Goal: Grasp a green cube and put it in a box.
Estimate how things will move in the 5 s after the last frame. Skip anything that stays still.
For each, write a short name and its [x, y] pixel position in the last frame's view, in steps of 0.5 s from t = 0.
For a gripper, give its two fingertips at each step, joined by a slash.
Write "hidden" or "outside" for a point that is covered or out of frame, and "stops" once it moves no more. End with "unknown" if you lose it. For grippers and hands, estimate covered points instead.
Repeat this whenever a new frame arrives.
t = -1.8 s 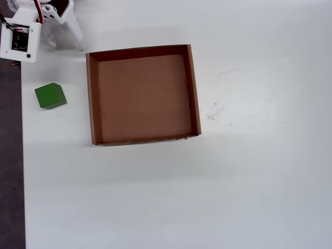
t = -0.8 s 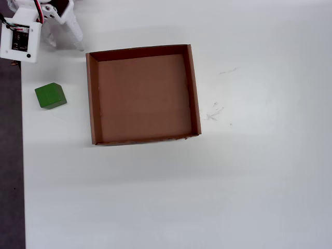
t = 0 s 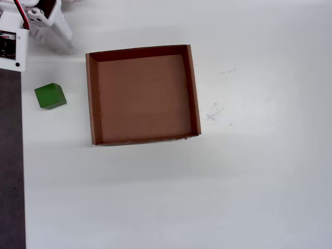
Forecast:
white robot gripper: [72, 48]/[43, 43] [53, 58]/[22, 58] [56, 69]/[23, 74] [58, 78]/[24, 89] [64, 84]/[30, 98] [67, 92]/[33, 107] [70, 95]/[36, 110] [68, 93]/[40, 105] [66, 91]/[41, 101] [73, 82]/[50, 93] [85, 66]/[64, 80]

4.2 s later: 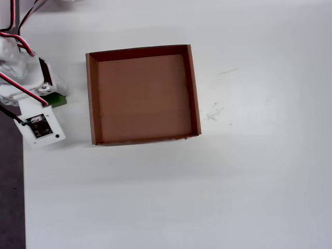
green cube: [51, 95] hidden hidden [107, 70] [114, 70] [117, 74] stops
white robot gripper: [65, 91]/[41, 101] [78, 75]/[56, 88] [90, 59]/[70, 75] [112, 61]/[93, 78] [123, 62]/[105, 79] [127, 66]/[108, 83] [130, 67]/[108, 86] [127, 65]/[100, 88] [72, 45]/[38, 45] [73, 48]/[42, 45] [74, 51]/[47, 46]

